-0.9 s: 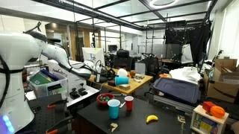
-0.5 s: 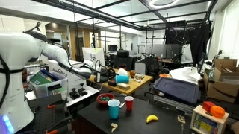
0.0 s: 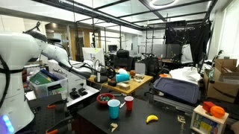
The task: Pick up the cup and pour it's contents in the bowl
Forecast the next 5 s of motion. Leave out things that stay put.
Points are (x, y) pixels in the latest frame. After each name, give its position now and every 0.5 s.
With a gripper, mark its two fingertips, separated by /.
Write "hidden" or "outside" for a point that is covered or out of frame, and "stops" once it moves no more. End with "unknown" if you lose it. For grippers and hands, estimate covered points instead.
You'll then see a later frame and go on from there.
turquoise plastic cup: (122, 77) (123, 75) (121, 78) (118, 81) (116, 82) (123, 76) (132, 72) (132, 77) (131, 85) (129, 91) (129, 91)
gripper: (119, 73)/(119, 74) (119, 71)/(119, 71) (119, 72)/(119, 73) (118, 77)/(118, 77) (111, 79)/(111, 79) (120, 71)/(120, 72) (130, 66)/(130, 66) (131, 72)/(130, 72) (129, 81)/(128, 81) (128, 87)/(128, 87) (127, 88)/(127, 88)

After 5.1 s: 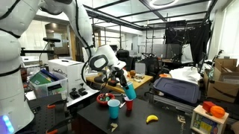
turquoise plastic cup: (130, 91) (138, 92) (137, 89) (138, 94) (136, 99) (136, 103) (135, 107) stops
gripper: (128, 89)/(128, 88) (137, 91)/(137, 90) (136, 89)/(136, 88) (137, 94)/(137, 93) (136, 99)/(136, 99) (137, 104)/(137, 104) (135, 106)/(135, 106) (134, 111)/(134, 106) (140, 100)/(139, 93) (144, 82)/(140, 78) (145, 73)/(138, 71)

